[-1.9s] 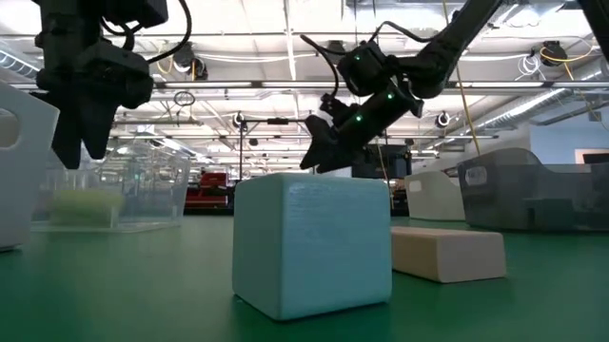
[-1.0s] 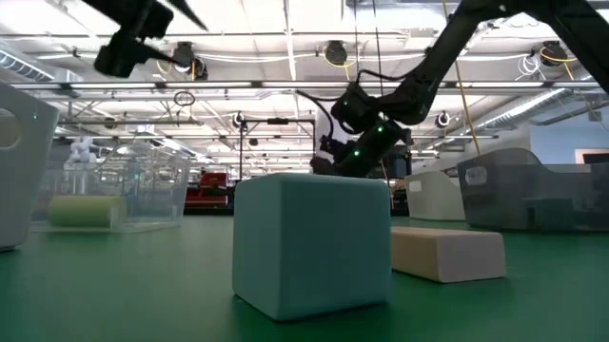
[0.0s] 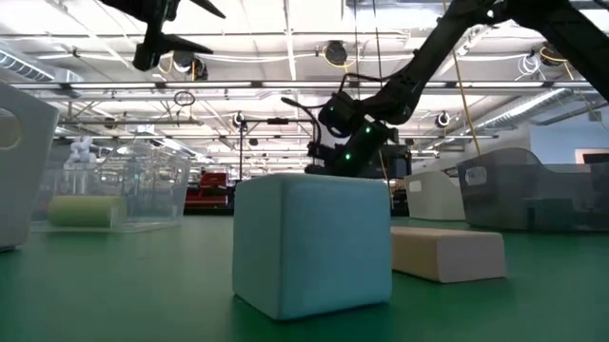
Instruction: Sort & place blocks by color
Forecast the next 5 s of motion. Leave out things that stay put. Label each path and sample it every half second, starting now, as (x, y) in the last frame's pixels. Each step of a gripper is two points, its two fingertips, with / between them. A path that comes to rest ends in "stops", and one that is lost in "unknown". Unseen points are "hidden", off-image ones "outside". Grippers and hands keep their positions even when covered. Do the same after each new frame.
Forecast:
small yellow block: hidden (273, 81) (264, 53) (262, 42) (265, 39) (257, 51) (198, 92) (116, 137) (91, 162) (95, 193) hidden
robot's left gripper: (213, 52)/(224, 20) (216, 71)/(230, 42) (259, 59)/(268, 25) (266, 44)/(269, 32) (266, 41)/(268, 31) (266, 48)/(268, 38) (195, 96)/(201, 86) (101, 145)/(110, 141) (83, 160)/(93, 158) (74, 169)/(93, 166) (69, 169)/(98, 165)
robot's right gripper: (310, 217)/(316, 216) (278, 110)/(281, 111) (261, 47)/(265, 48) (259, 39)/(263, 40) (257, 31)/(266, 34) (312, 29)/(321, 44) (443, 32)/(453, 64) outside outside outside outside

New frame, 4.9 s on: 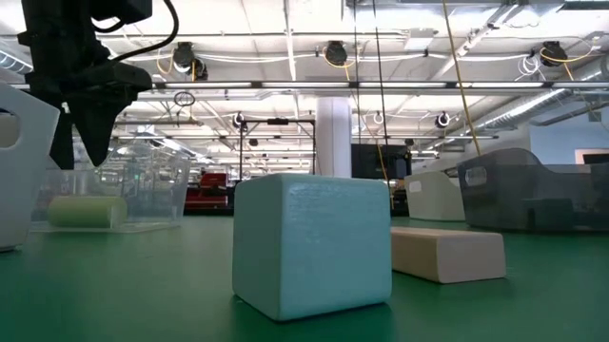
flat light blue block: hidden hidden hidden hidden hidden hidden (432, 11) (521, 123) (571, 150) hidden hidden
robot's left gripper: (68, 169)/(98, 165) (69, 169)/(98, 165) (67, 169)/(99, 164) (71, 168)/(105, 161) (115, 148)/(146, 130) outside outside outside outside outside outside
robot's right gripper: outside outside outside outside outside outside outside (506, 104)/(512, 113) (557, 138)/(568, 141) (553, 136)/(573, 142) (472, 29)/(478, 70)

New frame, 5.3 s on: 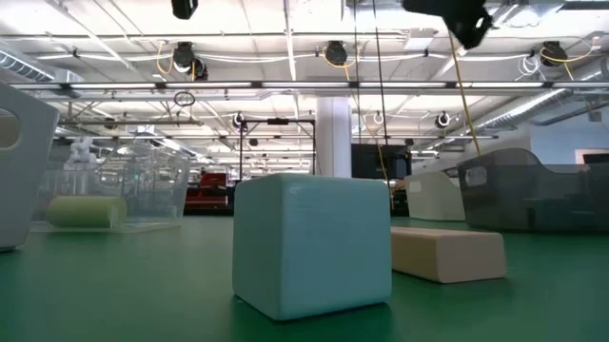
robot's left gripper: outside outside outside outside (209, 20)/outside (188, 17)/outside (181, 11)/outside (179, 14)/outside (160, 6)/outside (151, 3)/outside (152, 3)/outside
robot's right gripper: outside outside/(341, 2) (373, 35)/(390, 85) (343, 44)/(374, 104) (344, 85)/(404, 146) (340, 151)/(413, 206) (376, 181)/(441, 226) (357, 106)/(390, 150) outside/(326, 4) outside/(491, 77) (580, 117)/(495, 197)

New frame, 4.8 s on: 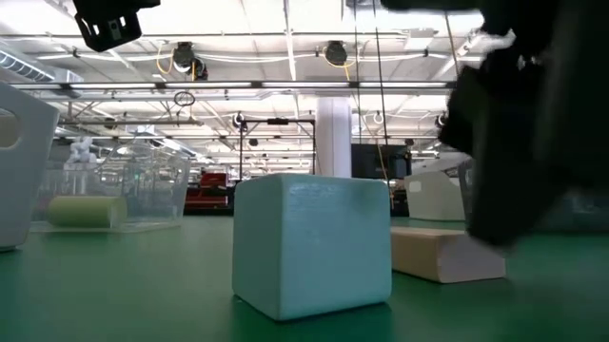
tan rectangular block: (443, 254) hidden hidden hidden hidden hidden hidden hidden (216, 24) (214, 20) (214, 28)
robot's left gripper: (152, 3)/outside (152, 3)/outside (153, 4)/outside (154, 4)/outside (154, 4)/outside (155, 4)/outside (157, 5)/outside (157, 5)/outside (165, 15)/outside (188, 33)/outside (204, 54)/(219, 13)
robot's right gripper: outside/(520, 133) (333, 175)/(342, 189) (290, 170)/(318, 189) (328, 194)/(361, 211) (312, 197)/(352, 217) (297, 225)/(349, 246) (318, 236)/(336, 236) (287, 201)/(300, 204) (192, 8)/(205, 28) outside/(204, 7) (198, 14)/(210, 23)

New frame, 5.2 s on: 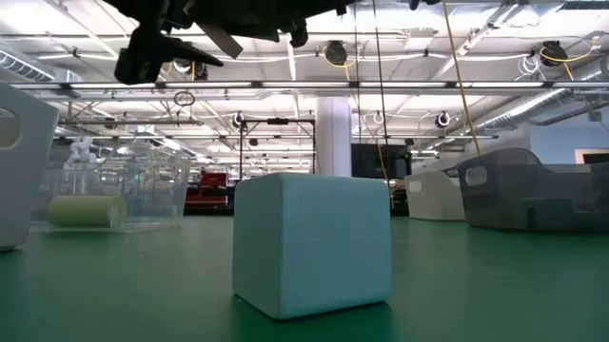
light blue cube: (312, 245) (312, 245) (312, 245) (312, 245) (312, 245) (312, 245) (312, 245) (312, 245) (314, 266) (252, 135) (352, 139)
robot's left gripper: (217, 64)/(233, 25) (229, 44)/(232, 35) outside outside outside outside outside outside outside outside (69, 28)/outside
robot's right gripper: (198, 15)/(210, 24) (202, 12)/(216, 28) outside outside outside/(276, 18) outside/(306, 6) outside/(321, 66) (297, 17)/(288, 117) (334, 162)/(296, 227) (249, 53)/(256, 120) (397, 68)/(392, 85)

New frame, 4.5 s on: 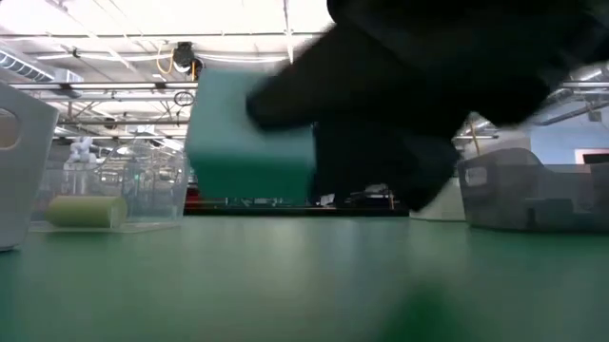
light blue cube: (252, 135) (352, 139) (451, 142) (531, 145) hidden hidden hidden hidden hidden hidden hidden
robot's left gripper: outside (69, 28)/outside (189, 31)/(192, 2) outside outside (193, 22)/(199, 10) (188, 42)/(195, 32) (197, 66)/(205, 57) (186, 88)/(194, 79) (179, 105)/(187, 97) (179, 107)/(187, 99)
robot's right gripper: (249, 53)/(256, 120) (397, 68)/(392, 85) (505, 95)/(500, 107) (546, 140)/(543, 148) (560, 155)/(553, 169) (543, 130)/(528, 143) (475, 96)/(472, 107) (446, 75)/(447, 88) (447, 97)/(450, 106) (448, 105)/(451, 113) (448, 105)/(452, 115)

